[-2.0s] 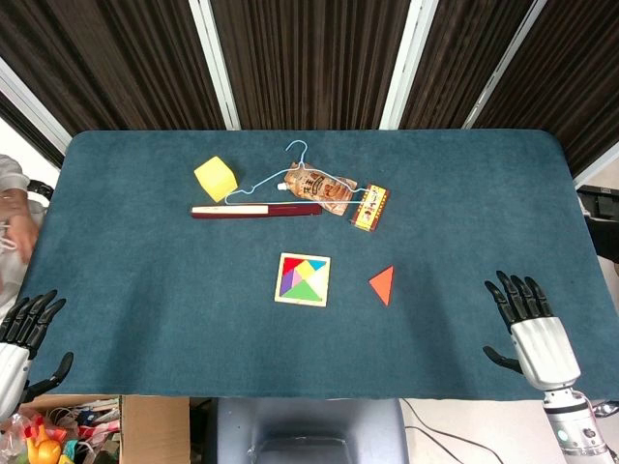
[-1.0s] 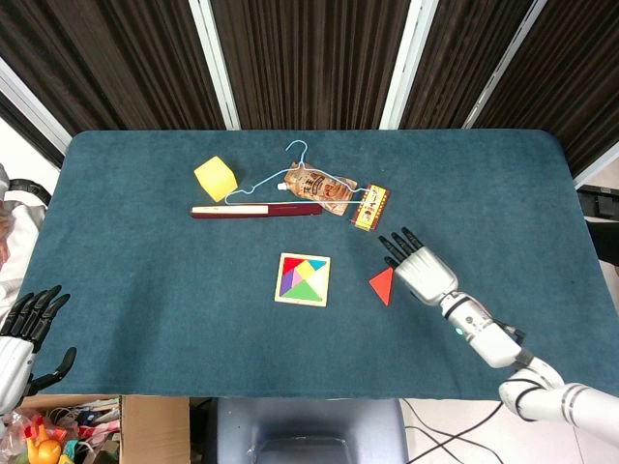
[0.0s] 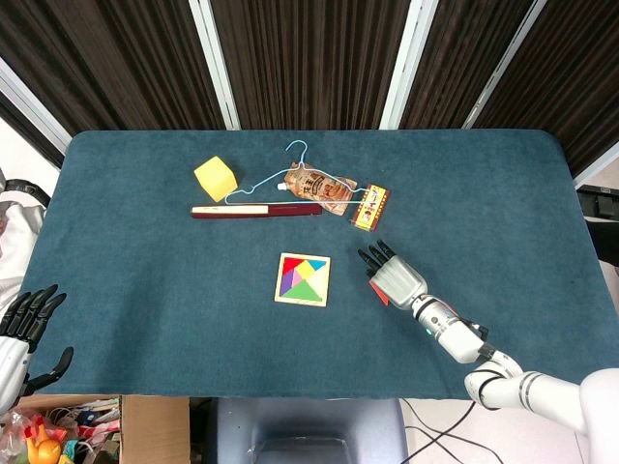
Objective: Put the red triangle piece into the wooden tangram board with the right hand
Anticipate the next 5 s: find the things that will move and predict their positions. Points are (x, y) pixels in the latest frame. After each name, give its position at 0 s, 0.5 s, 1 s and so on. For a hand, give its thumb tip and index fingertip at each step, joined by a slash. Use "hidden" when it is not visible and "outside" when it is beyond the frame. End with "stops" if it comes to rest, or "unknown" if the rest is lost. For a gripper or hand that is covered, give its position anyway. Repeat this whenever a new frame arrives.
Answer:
red triangle piece: (383, 284) (382, 285) (365, 273) (322, 277) (317, 278) stops
right robot hand: (368, 273)/(359, 251) (367, 274)/(356, 252) (350, 259)/(339, 236) (307, 263)/(295, 239) (301, 265)/(289, 241) (299, 268)/(287, 245) (299, 267)/(287, 244) (303, 265)/(293, 241) (308, 263)/(299, 240) (310, 263)/(302, 241) (311, 266)/(303, 244)

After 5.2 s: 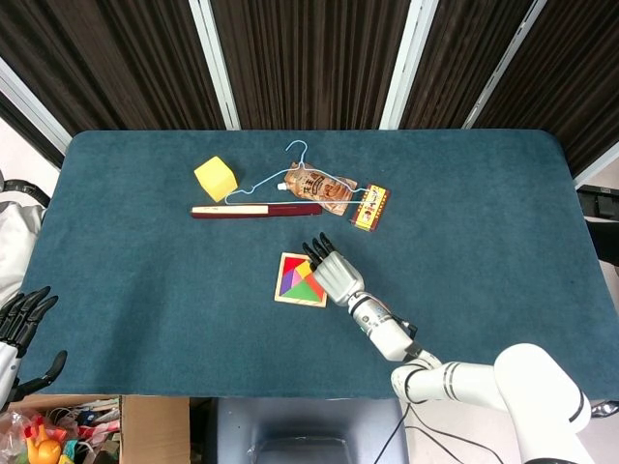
right robot hand: (311, 267)/(304, 245) (309, 268)/(302, 246) (309, 268)/(301, 246) (310, 267)/(303, 246) (311, 267)/(305, 246) (309, 266)/(303, 246) (307, 268)/(301, 248) (306, 272)/(300, 252) (304, 272)/(298, 253) (308, 273)/(299, 260) (402, 305)/(397, 263)

